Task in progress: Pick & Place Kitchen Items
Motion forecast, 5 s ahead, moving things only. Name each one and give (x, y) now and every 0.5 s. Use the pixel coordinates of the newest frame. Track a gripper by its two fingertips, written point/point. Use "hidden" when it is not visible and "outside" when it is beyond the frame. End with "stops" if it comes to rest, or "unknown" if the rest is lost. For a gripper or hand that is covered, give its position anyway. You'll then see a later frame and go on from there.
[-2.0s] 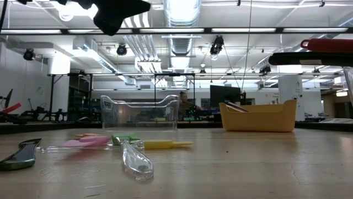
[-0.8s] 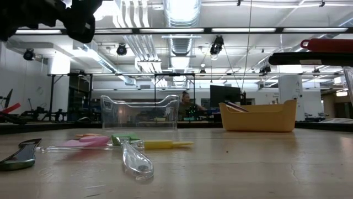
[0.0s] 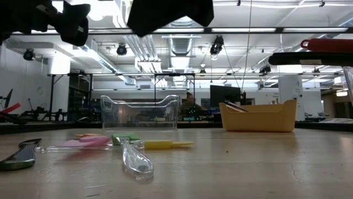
green spatula with clear handle: (131, 151) (131, 151) (131, 151) (142, 150) (153, 144) (154, 140) (157, 138) (157, 142) (157, 141) (158, 141) (162, 137)
orange brush with clear handle: (109, 138) (109, 138) (109, 138) (109, 138) (107, 138) (102, 139) stops
robot's right gripper: (129, 27)/(135, 32) (102, 95)/(128, 98) (112, 125)/(135, 124) (120, 146)/(138, 142) (137, 156)/(143, 153) (137, 144)/(139, 144) (139, 134)/(139, 134) (143, 135)/(143, 135) (134, 133)/(145, 128) (145, 154)/(158, 144) (157, 148)/(157, 148)

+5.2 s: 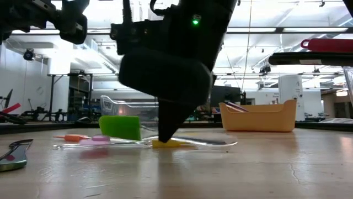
green spatula with clear handle: (164, 135) (168, 82) (154, 72) (156, 79) (146, 79) (148, 91) (146, 112) (145, 126) stops
robot's left gripper: (91, 0)/outside outside (91, 1)/outside (86, 4)/outside (82, 14)/outside (81, 14)/outside (82, 13)/outside (82, 10)/outside (81, 14)/(65, 0) (81, 16)/(65, 2) (81, 18)/(65, 5)
robot's right gripper: (162, 139)/(162, 138) (166, 87)/(166, 87) (159, 76)/(159, 76) (157, 82)/(158, 82) (147, 82)/(147, 82) (149, 93)/(149, 93) (147, 94)/(148, 92) (133, 86)/(137, 85) (106, 70)/(116, 74) (96, 82)/(111, 87) (87, 104)/(110, 109)

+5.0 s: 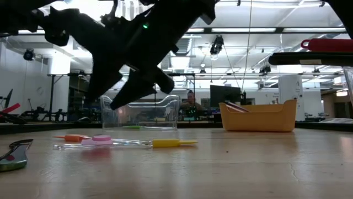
pink spatula with clear handle: (106, 140) (106, 140) (111, 132) (117, 124) (122, 116) (133, 102) (145, 88) (146, 86) (147, 90) (142, 119) (140, 125)
yellow brush with clear handle: (127, 144) (127, 144) (138, 144) (149, 143) (161, 143) stops
robot's right gripper: (87, 104)/(110, 109) (87, 133)/(109, 133) (101, 145)/(114, 144) (108, 138)/(110, 138) (106, 116)/(106, 116) (120, 98)/(120, 97) (139, 87)/(139, 87) (139, 88)/(139, 88) (141, 92)/(142, 92) (140, 93)/(143, 92) (146, 94)/(148, 93)

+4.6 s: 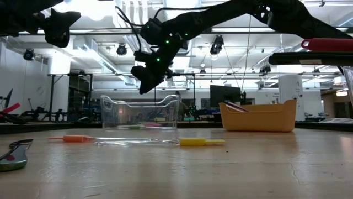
robot's right gripper: (140, 93)/(144, 93) (149, 94)/(149, 93) (158, 90)/(157, 92) (183, 129)/(179, 126) (189, 152)/(185, 145) (183, 148)/(182, 146) (175, 141)/(175, 141) (170, 123)/(170, 123) (156, 125)/(157, 123) (162, 147)/(164, 143) (163, 153)/(163, 152)

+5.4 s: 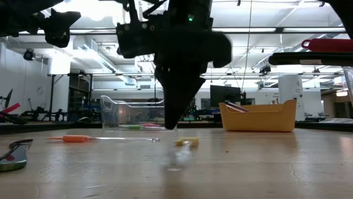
yellow brush with clear handle: (181, 150) (185, 151) (189, 151) (206, 149) (250, 144) (234, 131) (172, 103) (157, 81) (152, 84) (151, 107) (148, 127)
robot's right gripper: (167, 128)/(167, 128) (178, 126)/(180, 125) (179, 138)/(195, 135) (183, 157)/(206, 152) (200, 161)/(206, 159) (180, 140)/(182, 139) (141, 89)/(141, 89) (137, 68)/(137, 68) (138, 70)/(138, 69) (140, 84)/(141, 83) (139, 86)/(143, 85)

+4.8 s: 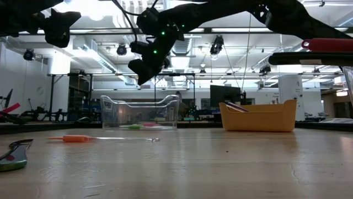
robot's left gripper: (82, 21)/(66, 9) (82, 21)/(66, 9) (82, 21)/(66, 9) (82, 21)/(66, 9) (82, 21)/(66, 9) (82, 21)/(66, 9) (82, 21)/(66, 9) (82, 21)/(66, 9) (82, 21)/(66, 9) (82, 4)/outside (91, 29)/(82, 13)
robot's right gripper: (139, 85)/(142, 84) (128, 85)/(133, 82) (114, 79)/(119, 76) (104, 71)/(109, 70) (101, 99)/(105, 98) (68, 107)/(71, 107) (48, 99)/(63, 101) (65, 105)/(77, 104) (122, 33)/(122, 33) (213, 15)/(213, 15) (258, 17)/(258, 17)

